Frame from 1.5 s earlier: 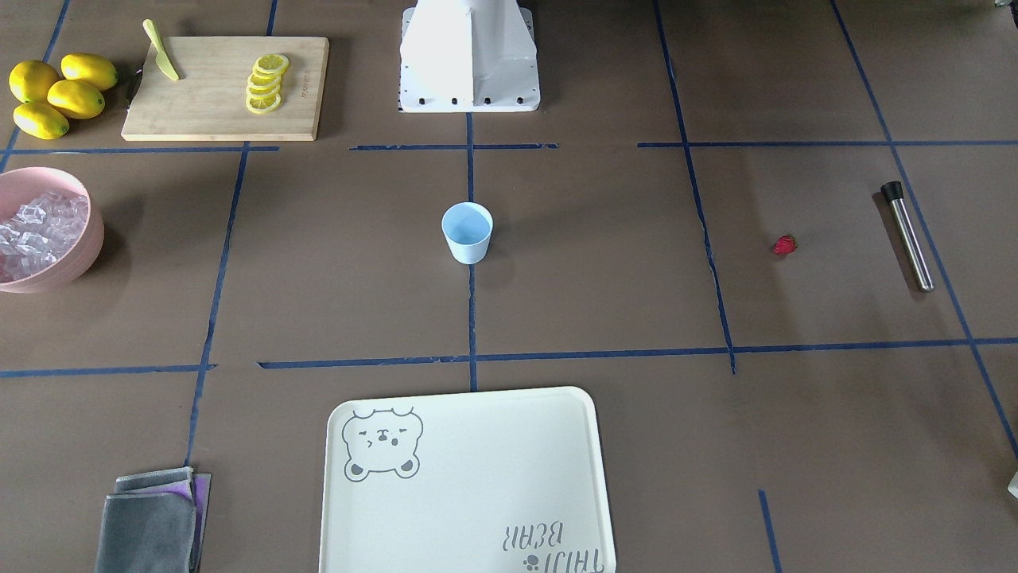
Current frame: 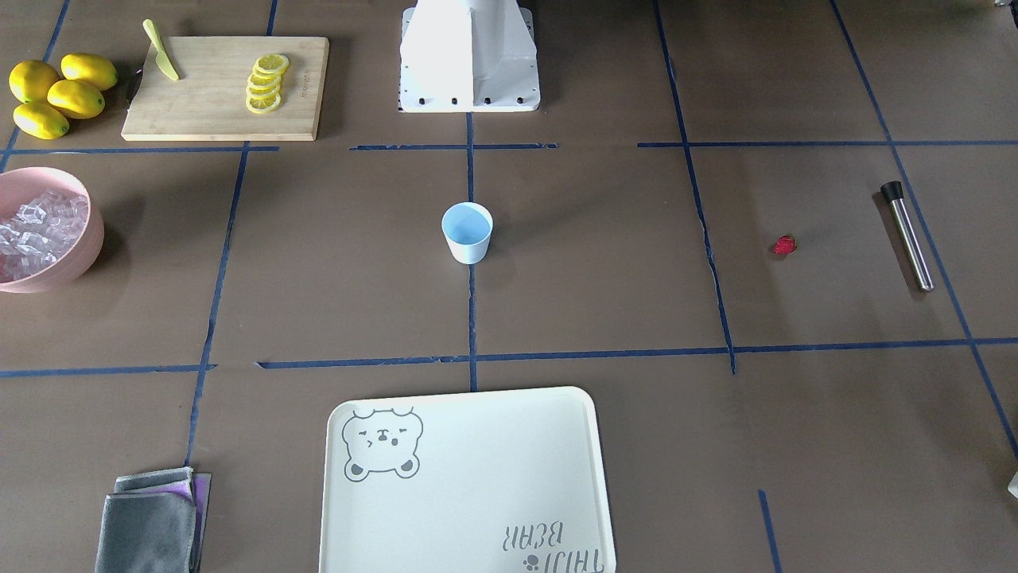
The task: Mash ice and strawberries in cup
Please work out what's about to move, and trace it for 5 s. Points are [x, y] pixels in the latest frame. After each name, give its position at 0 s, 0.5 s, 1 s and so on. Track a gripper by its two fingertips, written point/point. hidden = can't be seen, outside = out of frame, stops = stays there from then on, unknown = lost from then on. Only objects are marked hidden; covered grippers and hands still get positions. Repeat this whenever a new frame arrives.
robot's right gripper: outside outside outside [30, 203]/outside [55, 199]/[4, 201] [52, 201]/[2, 204] [54, 208]/[3, 211] [56, 213]/[9, 216] [57, 214]/[11, 217] [57, 214]/[12, 217] [50, 216]/[25, 217]

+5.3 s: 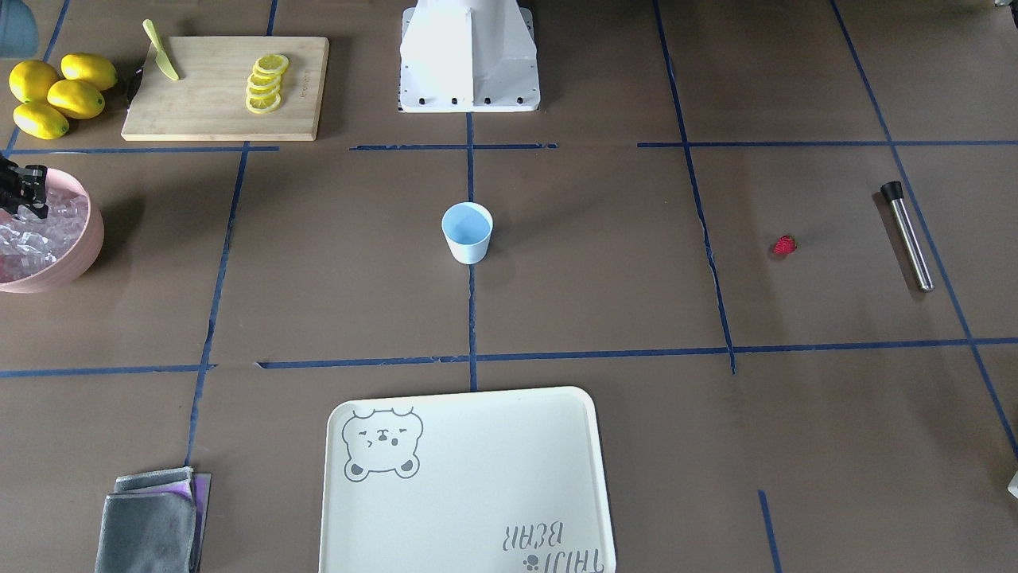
clear ice cube: [29, 212] [40, 202] [103, 198] [274, 206] [393, 210] [423, 210] [453, 210] hidden hidden hidden hidden
robot's right gripper: [47, 215]/[28, 217] [38, 193]/[19, 195] [112, 206]/[92, 209] [303, 209]/[284, 213] [425, 216]/[408, 218] [461, 218]/[444, 221] [475, 214]/[458, 217] [483, 212]/[461, 216] [498, 208]/[441, 219] [426, 211]/[363, 220] [297, 188]/[228, 201]

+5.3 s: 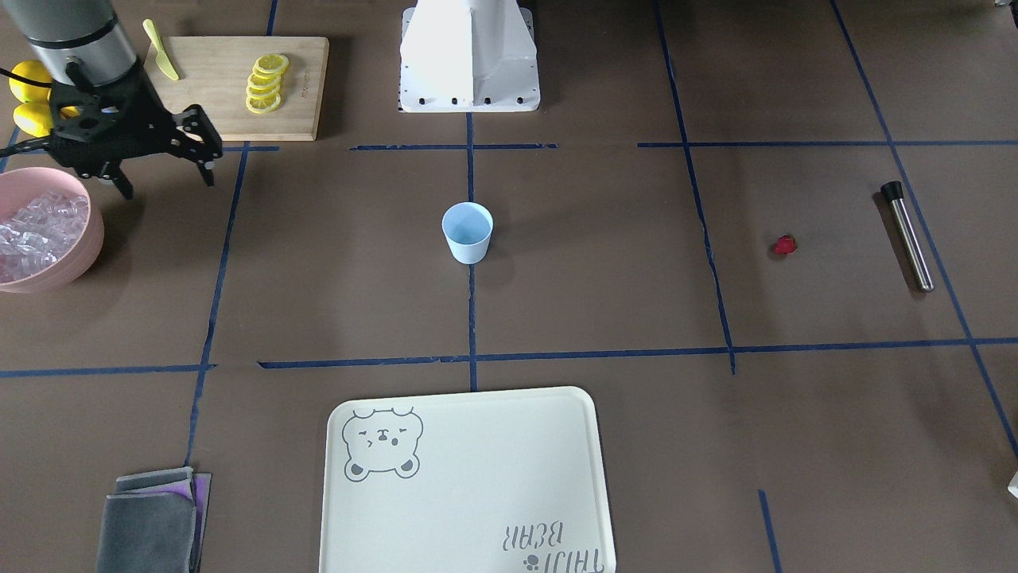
robot's right gripper: [211, 186]/[137, 198] [73, 206]/outside [13, 221]/outside [1, 224]/outside [10, 224]/outside [22, 225]/outside [19, 229]/outside [24, 229]/outside [28, 229]/outside [27, 229]/outside [20, 233]/outside

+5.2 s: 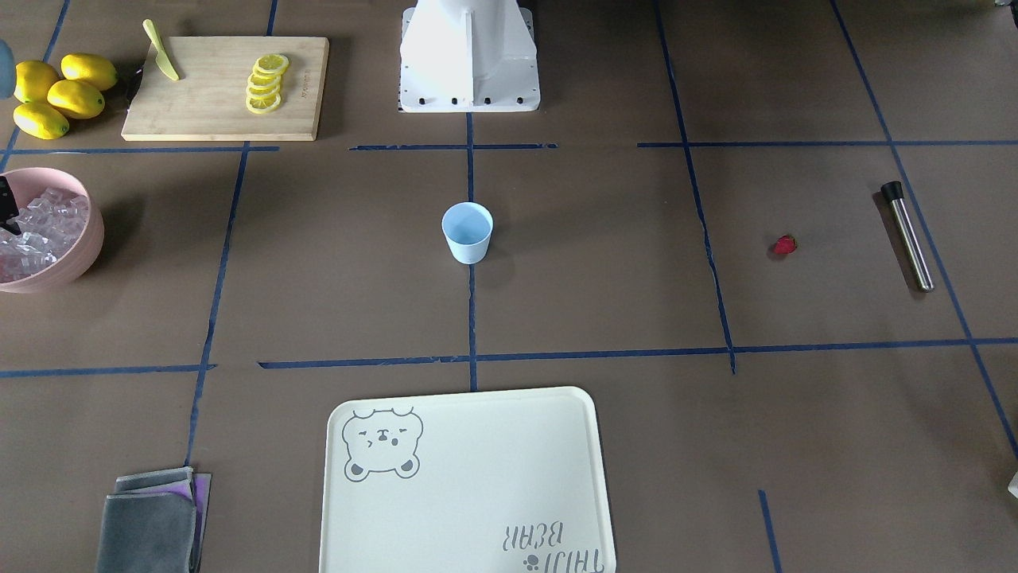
clear ice cube: [6, 234] hidden hidden hidden [187, 194] [351, 184] [429, 194] [469, 212] [469, 223] [468, 231] [466, 238]
robot's right gripper: [19, 232]/outside outside outside [12, 198]/outside [226, 192]/[200, 200] [389, 187]/[365, 191] [455, 198]/[434, 200] [483, 215]/[463, 218] [484, 217]/[462, 220] [497, 211]/[446, 218] [418, 194]/[353, 201]

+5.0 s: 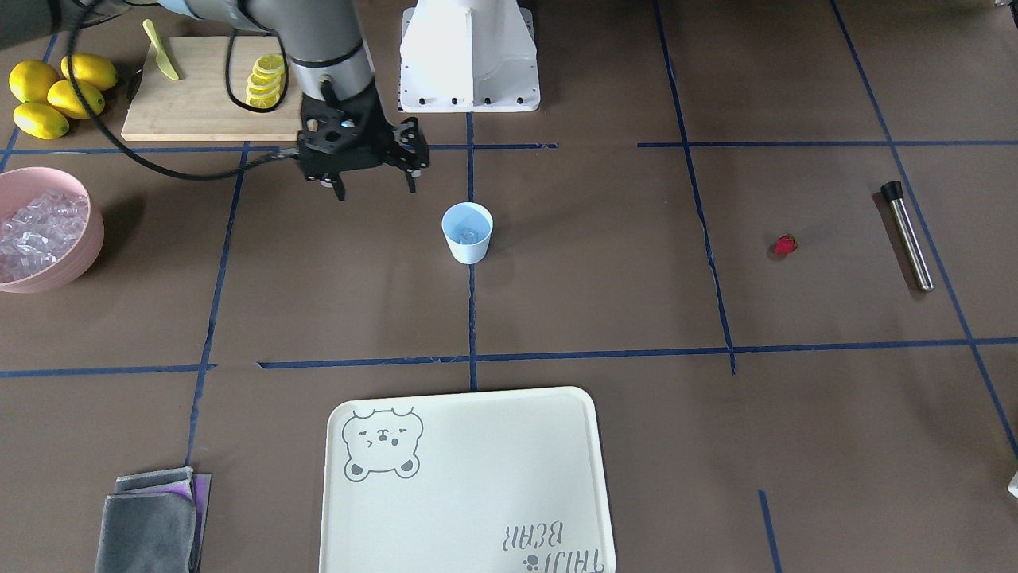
robot's right gripper: [411, 193]/[346, 201] [260, 199]/[190, 202] [119, 219]/[49, 216] [50, 228]/outside [39, 237]/outside [40, 241]/outside [54, 236]/outside [53, 239]/[5, 239] [54, 247]/[12, 247] stops

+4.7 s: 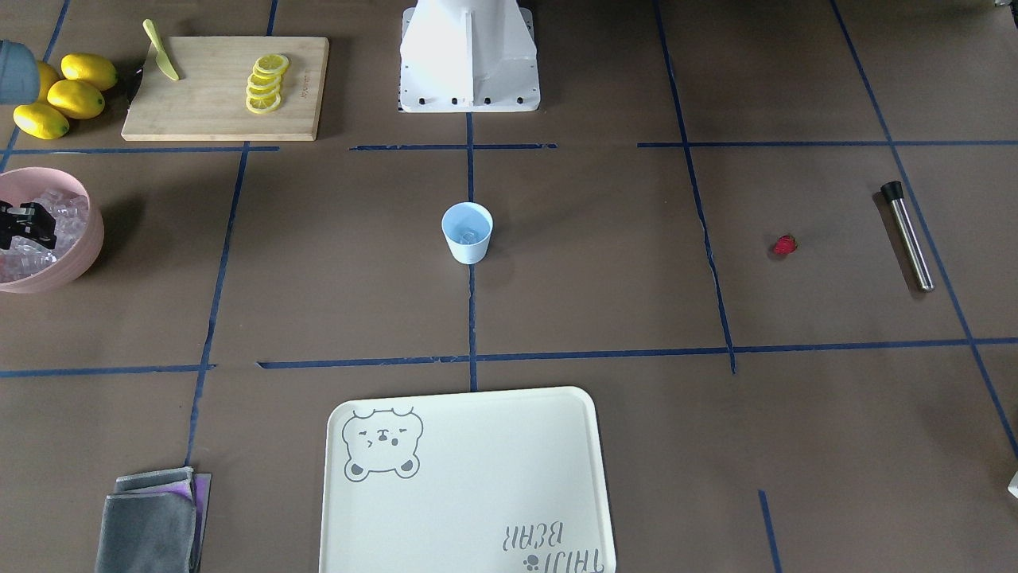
clear ice cube: [30, 245] [30, 245] [44, 235] [60, 225] [75, 214] [210, 207] [342, 208] [432, 219] [461, 219] [469, 218] [469, 235]
robot's right gripper: [55, 245]/[14, 246] [55, 245]/[18, 246] [47, 246]/[30, 246] [36, 208]/[18, 209] [71, 209]/[52, 212] [239, 218]/[219, 221] [363, 212]/[345, 213] [452, 230]/[435, 231] [478, 225]/[463, 226] [480, 223]/[464, 224] [496, 217]/[452, 221]

